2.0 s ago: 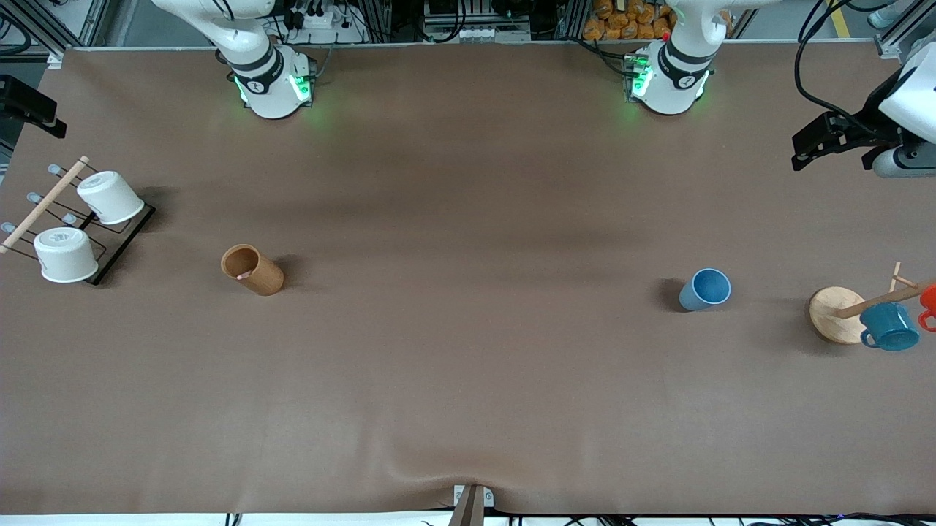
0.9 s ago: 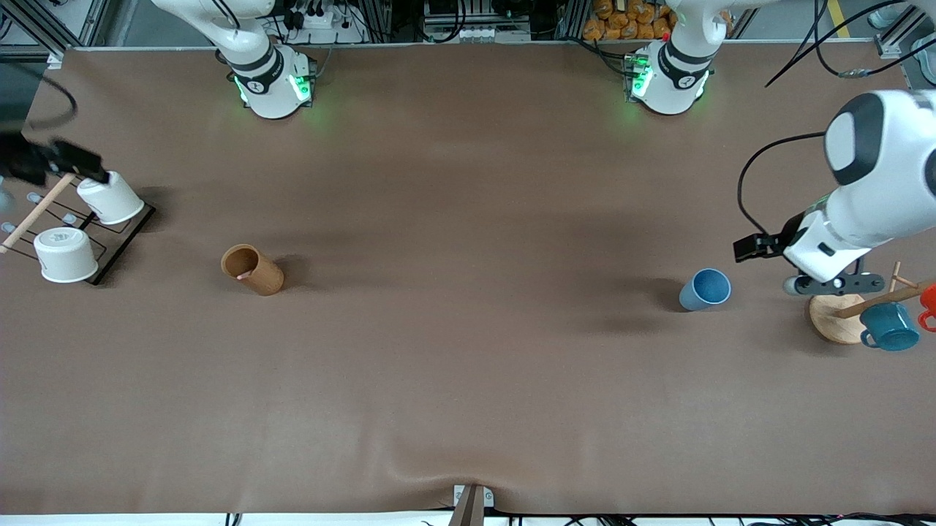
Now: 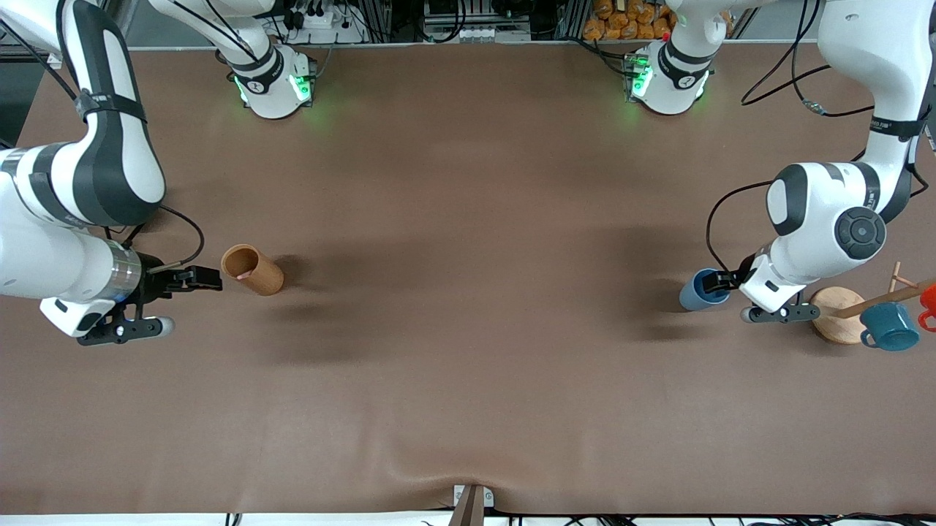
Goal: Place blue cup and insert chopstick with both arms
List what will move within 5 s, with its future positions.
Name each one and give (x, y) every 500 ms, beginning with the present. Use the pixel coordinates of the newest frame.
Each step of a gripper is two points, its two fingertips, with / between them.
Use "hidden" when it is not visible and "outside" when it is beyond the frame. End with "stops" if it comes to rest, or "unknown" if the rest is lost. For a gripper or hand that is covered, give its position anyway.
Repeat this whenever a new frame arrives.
blue cup: (705, 289) (703, 291) (669, 291) (585, 263) (512, 243) (474, 245) stops
pink chopstick: (250, 275) (250, 275) (250, 275) (250, 275) (249, 272) (246, 262) (229, 254) (291, 254) (384, 247) (444, 228) (469, 220)
robot's left gripper: (708, 290)/(744, 287) (715, 291)/(725, 291) (692, 295)/(694, 295) (597, 261)/(600, 262) (520, 237)/(522, 237) (481, 238)/(484, 237) (471, 247)/(496, 241) (543, 264)/(589, 245) (630, 263)/(683, 247) (747, 223)/(808, 220) (770, 203)/(830, 201)
robot's right gripper: (171, 293)/(217, 285) (193, 286)/(237, 284) (205, 282)/(247, 282) (218, 277)/(257, 276) (237, 274)/(244, 274) (230, 265)/(235, 265) (201, 254)/(207, 254) (241, 253)/(247, 251) (367, 234)/(372, 231) (444, 209)/(450, 206) (461, 203)/(467, 201)

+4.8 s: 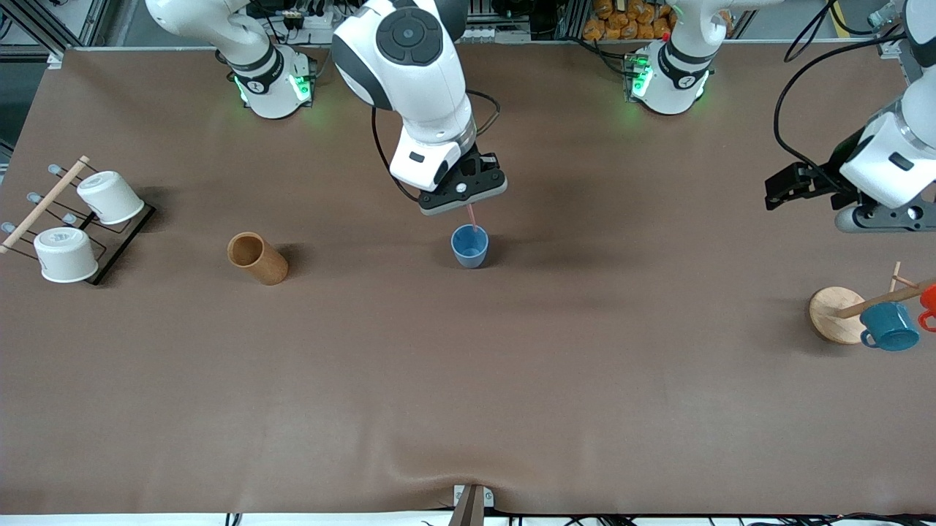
pink chopstick: (471, 216) (464, 228) (465, 237) (468, 243) (469, 250) (468, 254) stops
robot's right gripper: (464, 201)/(470, 199) (457, 210)/(462, 208) (461, 214)/(466, 212) (467, 222)/(472, 220) (463, 230)/(475, 227) (448, 226)/(491, 215) (391, 225)/(442, 214) (273, 245)/(328, 241) (114, 210)/(177, 206) (7, 171)/(73, 168) (18, 156)/(82, 159)

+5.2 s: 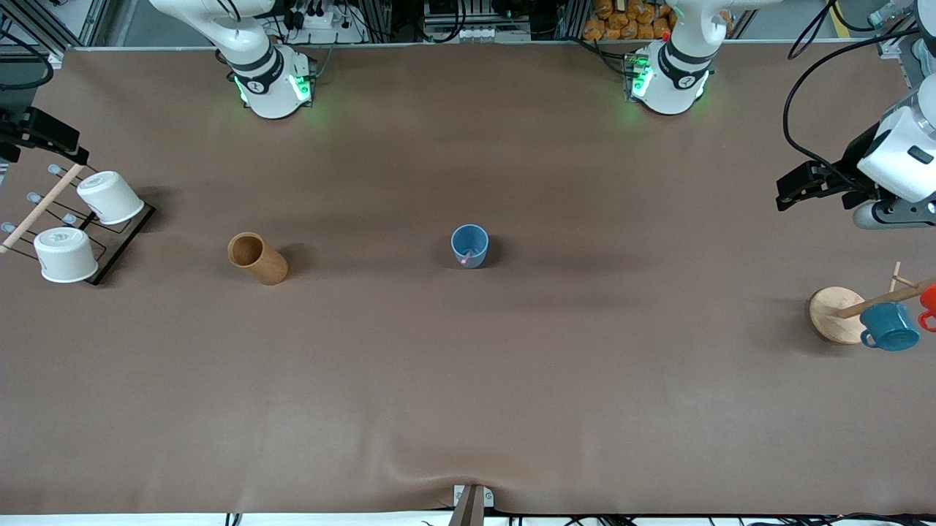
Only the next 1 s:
robot's right gripper: (21, 157)/(85, 159) (36, 166)/(100, 166) (37, 167)/(101, 168)

